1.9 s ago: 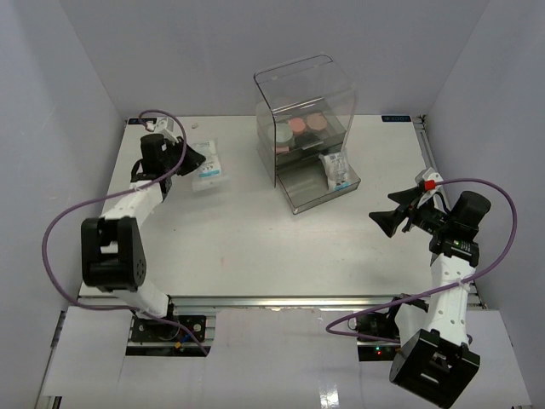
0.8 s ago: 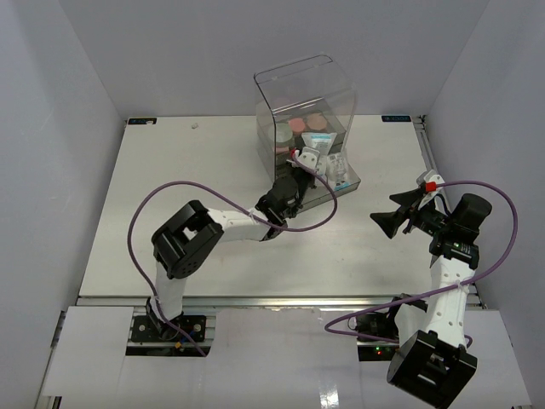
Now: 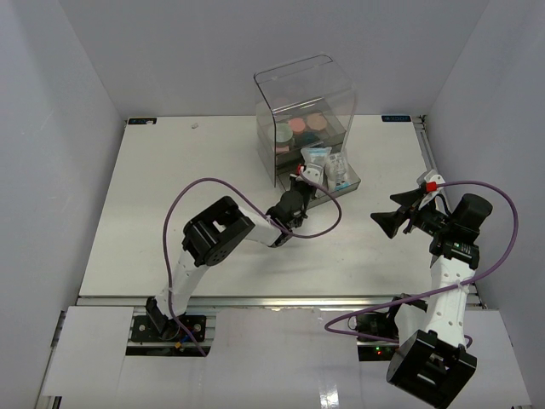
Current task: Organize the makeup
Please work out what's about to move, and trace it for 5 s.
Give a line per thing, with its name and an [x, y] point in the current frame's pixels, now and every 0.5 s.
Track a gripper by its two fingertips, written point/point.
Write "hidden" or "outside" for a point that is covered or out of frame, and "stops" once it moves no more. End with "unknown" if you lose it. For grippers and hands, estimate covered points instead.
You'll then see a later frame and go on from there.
white packet with blue label: [314, 169] [307, 180] stops
robot's left gripper: [310, 167]/[313, 168] [304, 179]/[318, 182] [307, 173]/[322, 175] [325, 157]/[325, 157] [311, 179]/[311, 179] [310, 178]/[311, 178] [332, 162]/[335, 163] [333, 167]/[338, 168] [331, 167]/[337, 169] [347, 159]/[356, 163] [345, 156]/[355, 160]

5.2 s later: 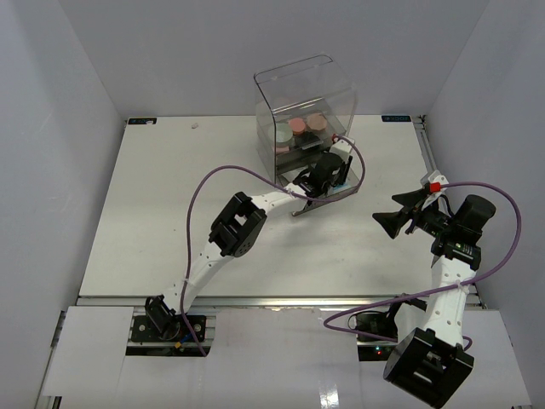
white packet with blue label: [307, 181] [307, 181] [307, 181] [307, 181] [301, 173] [299, 170] hidden hidden hidden hidden hidden
white packet with blue label: [336, 174] [336, 174] [335, 174] [335, 174] [329, 166] [326, 162] hidden hidden hidden hidden hidden
clear organizer drawer: [318, 183] [317, 185] [317, 185] [317, 183] [312, 175] [308, 167] [303, 158] stops
robot's left gripper: [336, 164]/[346, 168] [333, 165]/[345, 170] [347, 158]/[357, 164] [329, 204]/[332, 209] [318, 201]/[329, 215] [301, 179]/[318, 193] [297, 174]/[316, 188] [290, 171]/[312, 188] [218, 187]/[244, 198] stops
robot's right gripper: [373, 213]/[392, 196] [374, 212]/[393, 196] [374, 213]/[392, 196] [374, 213]/[392, 196] [374, 213]/[392, 196] [374, 213]/[393, 196] [375, 213]/[393, 196] [374, 214]/[391, 199] [378, 209]/[397, 200] [390, 199]/[413, 199] [392, 198]/[416, 197]

